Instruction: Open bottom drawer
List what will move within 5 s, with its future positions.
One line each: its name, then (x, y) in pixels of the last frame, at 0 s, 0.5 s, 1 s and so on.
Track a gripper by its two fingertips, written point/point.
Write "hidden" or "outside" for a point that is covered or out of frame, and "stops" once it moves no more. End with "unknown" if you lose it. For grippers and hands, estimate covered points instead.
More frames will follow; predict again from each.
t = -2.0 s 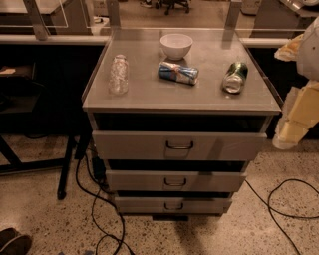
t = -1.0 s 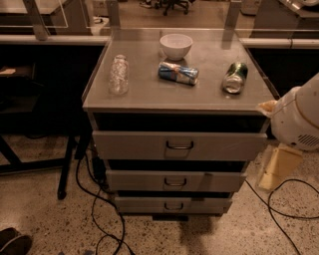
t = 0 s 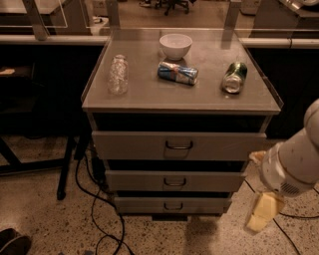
robot gripper with yellow fingers: (250, 156)/(250, 231) (248, 171)/(243, 240) (244, 181)/(239, 244) (241, 191)/(236, 249) (242, 195)/(235, 249) (236, 203)/(232, 253) (225, 212)/(225, 253) (224, 215)/(222, 253) (222, 218)/(219, 253) (219, 211)/(216, 249) (216, 205)/(213, 242)

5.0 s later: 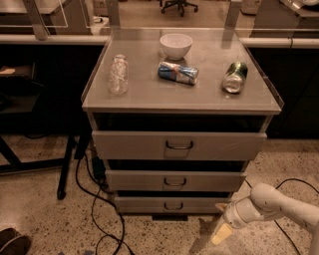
robot gripper with yellow fingers: (216, 205)/(213, 242) (214, 203)/(208, 239) (211, 202)/(203, 236) (212, 202)/(202, 236) (214, 202)/(201, 235) (214, 200)/(199, 234) (212, 197)/(196, 229) (212, 196)/(195, 228) (211, 196)/(195, 228) (210, 195)/(193, 226) (208, 195)/(192, 225)

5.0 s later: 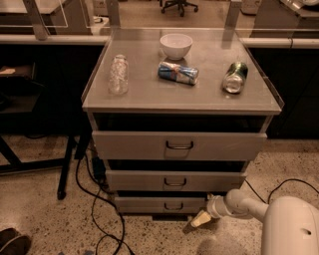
gray drawer with metal handle: (173, 202) (173, 203) (173, 207) (173, 211) stops
robot gripper with yellow fingers: (208, 195)/(192, 225) (206, 196)/(191, 229) (206, 203)/(193, 238) (207, 212)/(197, 248) (209, 221)/(202, 253) (212, 231)/(206, 253) (222, 241)/(216, 253) (220, 236)/(214, 253) (215, 221)/(207, 253) (210, 210)/(202, 245) (204, 205)/(196, 238)

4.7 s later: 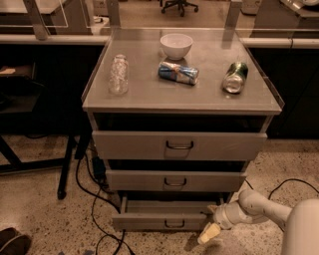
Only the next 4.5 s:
gray drawer with metal handle: (173, 213) (173, 213) (173, 213) (174, 215) (174, 224) (174, 224) (174, 228) (174, 231) (175, 233) (175, 234)
robot gripper with yellow fingers: (208, 207)/(199, 242) (203, 204)/(194, 237) (200, 206)/(192, 238) (202, 213)/(193, 245) (207, 227)/(198, 253) (207, 228)/(199, 253) (208, 234)/(203, 253) (209, 238)/(204, 253) (211, 243)/(207, 253) (214, 248)/(211, 253)

